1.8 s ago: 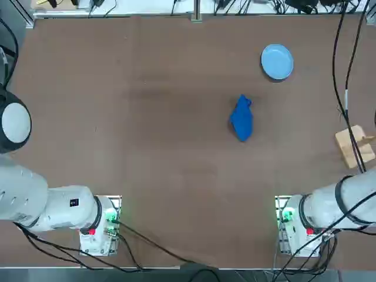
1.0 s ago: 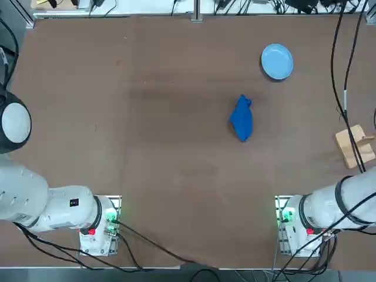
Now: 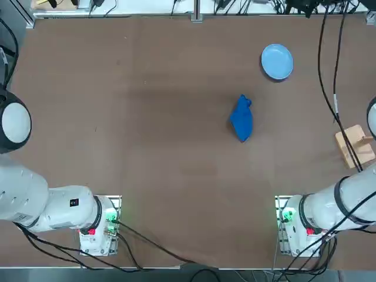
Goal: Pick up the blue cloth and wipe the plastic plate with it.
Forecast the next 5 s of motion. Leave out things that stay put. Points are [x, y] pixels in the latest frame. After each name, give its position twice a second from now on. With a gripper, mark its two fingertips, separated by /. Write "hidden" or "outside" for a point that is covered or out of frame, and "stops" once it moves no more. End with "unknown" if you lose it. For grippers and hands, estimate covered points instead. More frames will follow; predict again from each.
right gripper: [288, 9]/[308, 17] [274, 25]/[291, 36] [258, 45]/[272, 58] [250, 60]/[264, 71] [241, 75]/[256, 84] [233, 89]/[247, 98] [233, 96]/[246, 102] [233, 102]/[245, 107] [235, 105]/[244, 108] [237, 104]/[243, 106] [240, 102]/[242, 104]

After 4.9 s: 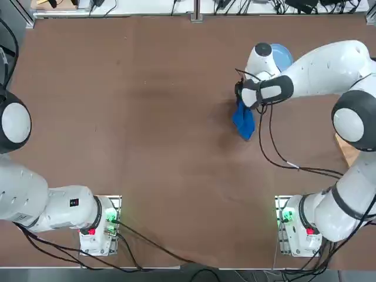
blue cloth: [244, 118] [244, 116] [244, 111] [249, 97] [262, 81] [277, 71] [289, 63] [291, 62] [292, 63] [290, 55] [288, 53]
right gripper: [239, 103]/[242, 104] [241, 101]/[244, 102] [243, 95]/[245, 97] [249, 80]/[252, 81] [263, 64]/[266, 65] [277, 54]/[280, 55] [288, 46]/[291, 47] [290, 46]/[293, 46] [291, 48]/[293, 49] [287, 41]/[290, 42] [285, 40]/[288, 40]

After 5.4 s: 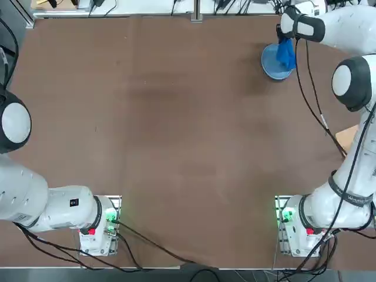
blue cloth: [286, 53] [286, 55] [284, 61] [284, 62] [283, 64] [282, 65] [275, 65] [275, 62] [278, 62] [281, 63] [279, 65]
right gripper: [283, 41]/[286, 41] [283, 44]/[286, 45] [280, 53]/[283, 53] [278, 56]/[281, 56] [276, 59]/[279, 59] [274, 62]/[277, 62] [268, 59]/[271, 59] [269, 53]/[271, 54] [273, 52]/[276, 53] [277, 55]/[280, 56] [273, 60]/[276, 61]

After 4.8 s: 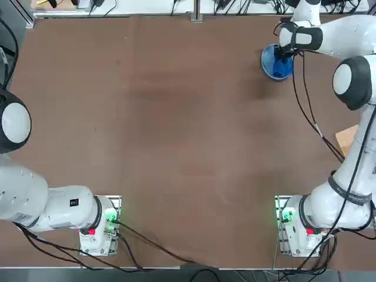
blue cloth: [283, 65] [276, 66] [274, 63] [275, 61] [280, 61] [281, 64] [276, 66] [273, 63] [276, 64] [279, 65] [281, 66]
right gripper: [278, 59]/[281, 59] [269, 62]/[271, 62] [266, 56]/[269, 56] [268, 51]/[271, 51] [273, 52]/[276, 53] [274, 58]/[277, 59] [267, 62]/[270, 63] [265, 57]/[268, 58] [268, 58]/[271, 59] [272, 59]/[275, 60] [275, 61]/[278, 62]

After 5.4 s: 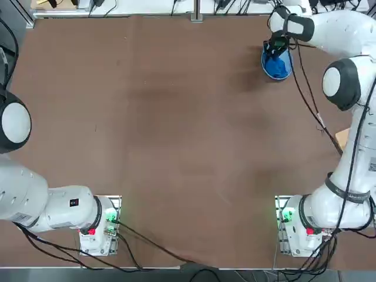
blue cloth: [275, 64] [273, 56] [281, 59] [283, 62] [282, 63] [276, 61] [267, 60] [258, 58] [251, 67] [247, 84] [245, 98]
right gripper: [267, 56]/[270, 58] [268, 42]/[271, 43] [275, 48]/[278, 49] [278, 52]/[281, 53] [279, 50]/[282, 51] [274, 46]/[277, 48] [266, 44]/[269, 45] [258, 42]/[261, 43] [250, 49]/[253, 50] [246, 67]/[249, 68] [243, 82]/[246, 83]

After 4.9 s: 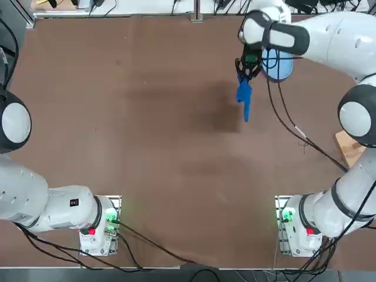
blue cloth: [244, 95] [245, 105] [245, 114] [245, 119] stops
right gripper: [243, 79]/[246, 80] [243, 91]/[246, 92] [243, 102]/[246, 104] [240, 107]/[249, 110] [237, 100]/[250, 104] [248, 80]/[262, 83] [270, 54]/[287, 55] [293, 29]/[311, 27] [303, 22]/[323, 23] [313, 16]/[334, 19] [317, 14]/[338, 18]

